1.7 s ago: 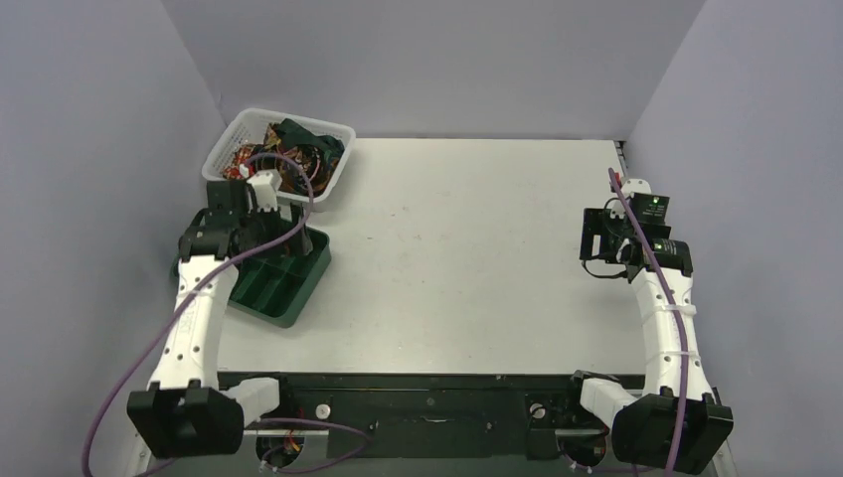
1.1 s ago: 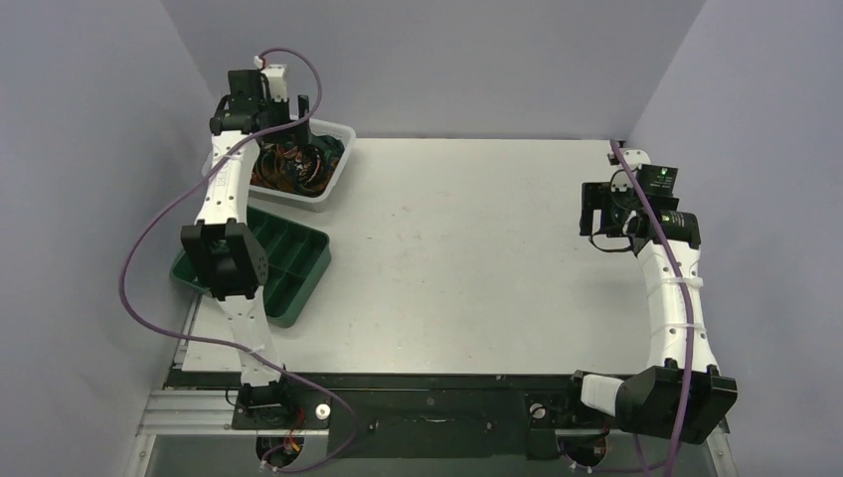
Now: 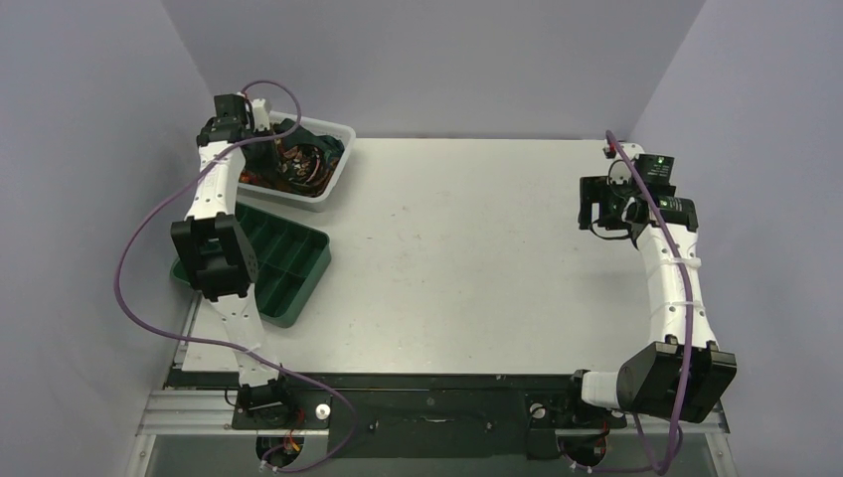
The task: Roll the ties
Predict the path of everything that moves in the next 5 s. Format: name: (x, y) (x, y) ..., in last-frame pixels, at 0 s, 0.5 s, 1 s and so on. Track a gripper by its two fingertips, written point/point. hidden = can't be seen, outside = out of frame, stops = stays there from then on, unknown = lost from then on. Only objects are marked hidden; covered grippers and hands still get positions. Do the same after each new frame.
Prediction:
orange and green patterned tie: (287, 158) (298, 140) (326, 155) (382, 220) (438, 286) (454, 306) (454, 306) (454, 306) (457, 308) (452, 291) (444, 267)
robot's left gripper: (279, 171)/(281, 170) (278, 112)/(280, 112) (380, 44)/(382, 45) (445, 64)/(447, 65) (351, 208)/(377, 226) (299, 211)/(327, 214) (252, 219)/(282, 211) (252, 228)/(283, 220) (249, 231)/(281, 221) (245, 235)/(278, 224) (238, 221)/(272, 212)
robot's right gripper: (581, 219)/(619, 217) (582, 205)/(617, 203) (547, 178)/(580, 170) (558, 169)/(593, 165) (562, 226)/(593, 215) (470, 261)/(470, 231) (436, 273)/(414, 256) (439, 280)/(414, 269) (441, 286)/(416, 279) (425, 279)/(422, 278) (405, 247)/(403, 244)

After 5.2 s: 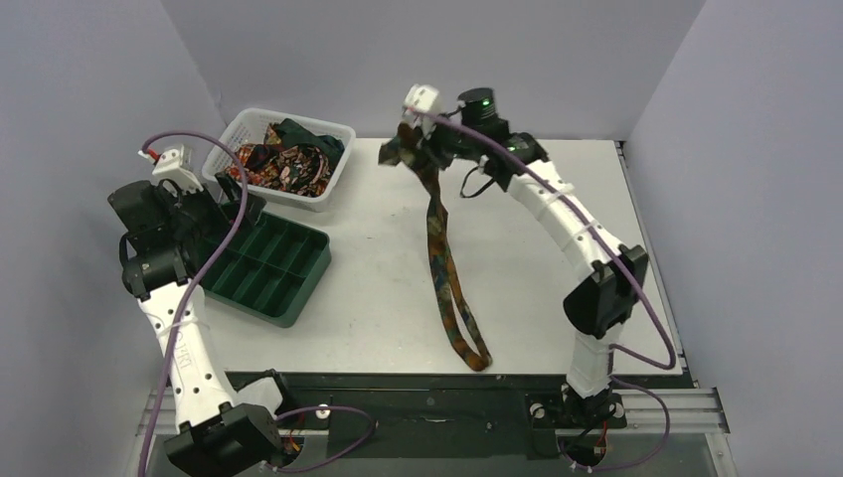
orange and green patterned tie: (440, 235) (457, 107) (468, 76) (452, 87) (440, 79) (449, 93) (455, 99) (455, 92) (460, 104) (475, 143) (490, 182)
robot's left gripper: (226, 206)/(264, 198) (269, 184)/(304, 189) (336, 198)/(366, 225) (386, 225)/(402, 271) (387, 207)/(398, 255) (439, 257)/(429, 302) (451, 251)/(448, 273) (459, 237)/(455, 265) (466, 247)/(467, 250) (426, 164)/(428, 165) (349, 201)/(351, 201)
robot's right gripper: (412, 153)/(413, 150) (489, 10)/(493, 9) outside outside outside outside outside outside outside outside/(600, 1) (636, 112)/(639, 115)

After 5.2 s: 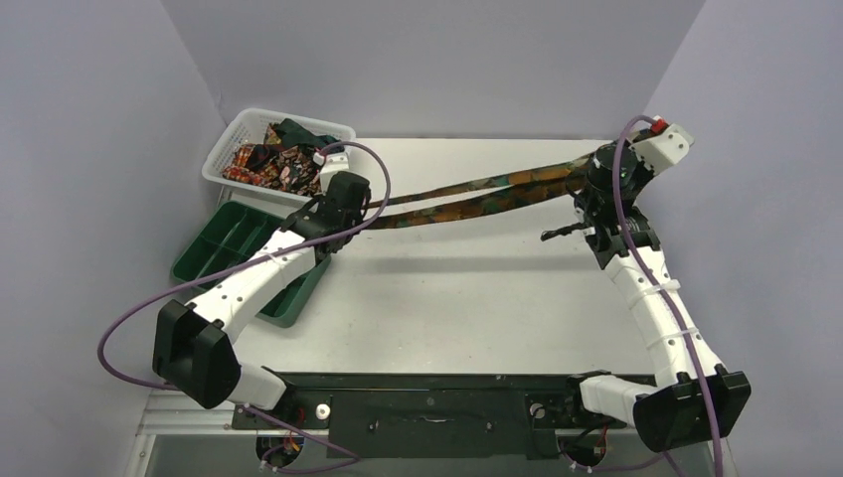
orange and green patterned tie: (495, 195) (506, 228) (519, 255) (519, 256) (519, 256) (534, 263) (548, 267) stops
robot's left gripper: (347, 219)/(349, 218) (367, 222)/(370, 222) (346, 235)/(378, 255) (370, 217)/(396, 243) (387, 227)/(408, 252) (386, 241)/(409, 264) (404, 248)/(424, 275) (447, 228)/(466, 242) (444, 266)/(459, 258) (440, 253)/(456, 255) (407, 220)/(426, 249)
robot's right gripper: (634, 155)/(637, 158) (609, 212)/(613, 216) (598, 240)/(631, 251) (602, 255)/(623, 254) (557, 251)/(570, 248) (605, 271)/(617, 270) (637, 268)/(650, 266) (595, 231)/(619, 223) (583, 238)/(606, 233) (568, 250)/(586, 238) (528, 237)/(544, 213)

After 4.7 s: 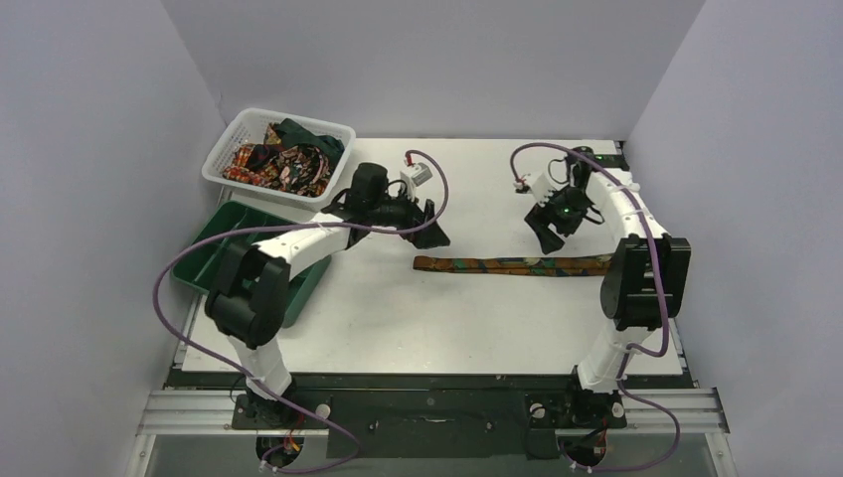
robot's left gripper: (433, 227)/(450, 242) (406, 219)/(423, 251) (421, 247)/(430, 279) (435, 261)/(439, 282) (422, 268)/(428, 292) (413, 275)/(422, 295) (421, 277)/(424, 287) (443, 260)/(445, 271) (454, 259)/(457, 269) stops
robot's right gripper: (546, 252)/(558, 233) (533, 200)/(560, 179) (497, 217)/(520, 213) (486, 245)/(502, 245) (468, 262)/(472, 262) (457, 278)/(458, 278) (455, 285)/(457, 284) (456, 283)/(459, 283) (465, 265)/(476, 266) (453, 259)/(462, 261) (455, 263)/(456, 263)

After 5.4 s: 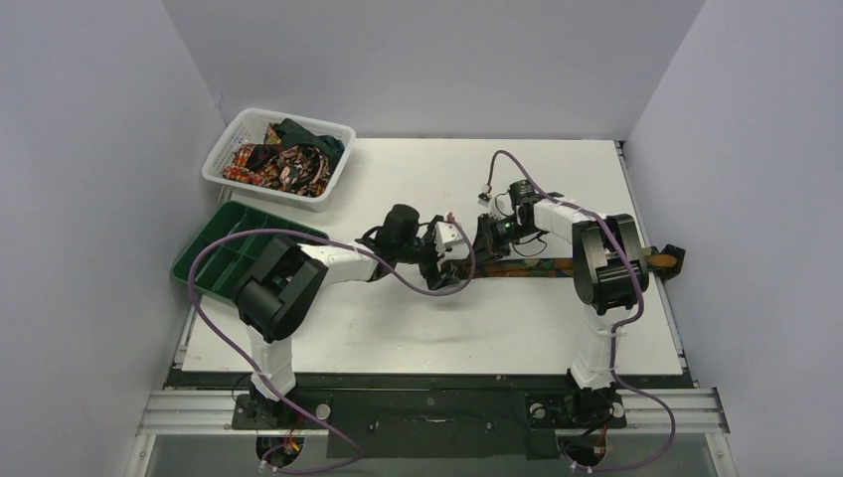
robot's left gripper: (452, 250)/(461, 281) (459, 267)/(464, 283) (460, 269)/(463, 279) (456, 266)/(463, 286) (457, 263)/(462, 278) (480, 256)/(483, 266) (476, 266)/(479, 273) (475, 267)/(477, 274) (466, 265)/(473, 285) (462, 261)/(468, 278) (480, 261)/(483, 270)
robot's right gripper: (466, 264)/(467, 265) (469, 268)/(472, 269) (467, 263)/(471, 264) (475, 269)/(477, 270) (477, 270)/(479, 270) (477, 270)/(478, 270) (482, 266)/(486, 267) (473, 265)/(481, 267) stops

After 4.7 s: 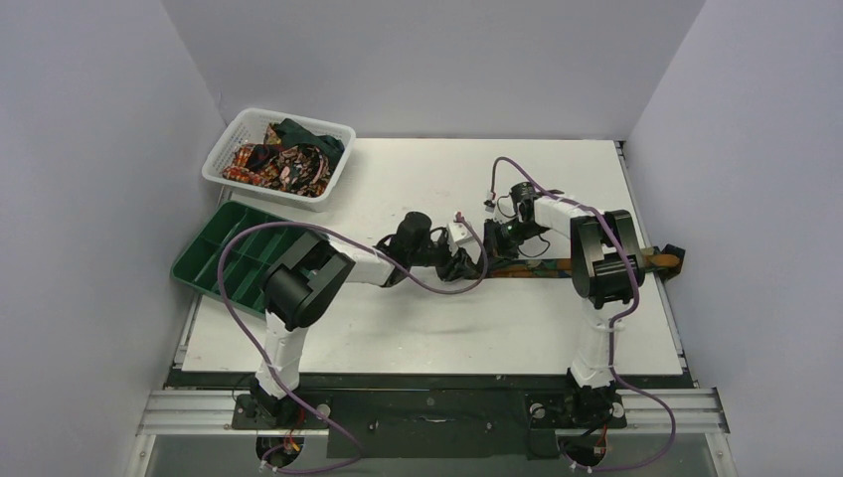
robot's left gripper: (472, 261)/(475, 271) (481, 261)/(484, 269) (480, 265)/(483, 273) (480, 265)/(483, 273) (467, 264)/(474, 285) (477, 268)/(481, 280) (465, 279)/(468, 287) (474, 275)/(478, 290) (473, 279)/(476, 287) stops
robot's right gripper: (478, 270)/(479, 271) (479, 270)/(481, 271) (485, 268)/(491, 270) (475, 265)/(482, 269) (481, 270)/(483, 270) (485, 272)/(487, 273) (474, 281)/(476, 282) (476, 282)/(478, 282) (474, 282)/(478, 282) (468, 275)/(475, 277) (464, 280)/(468, 282)

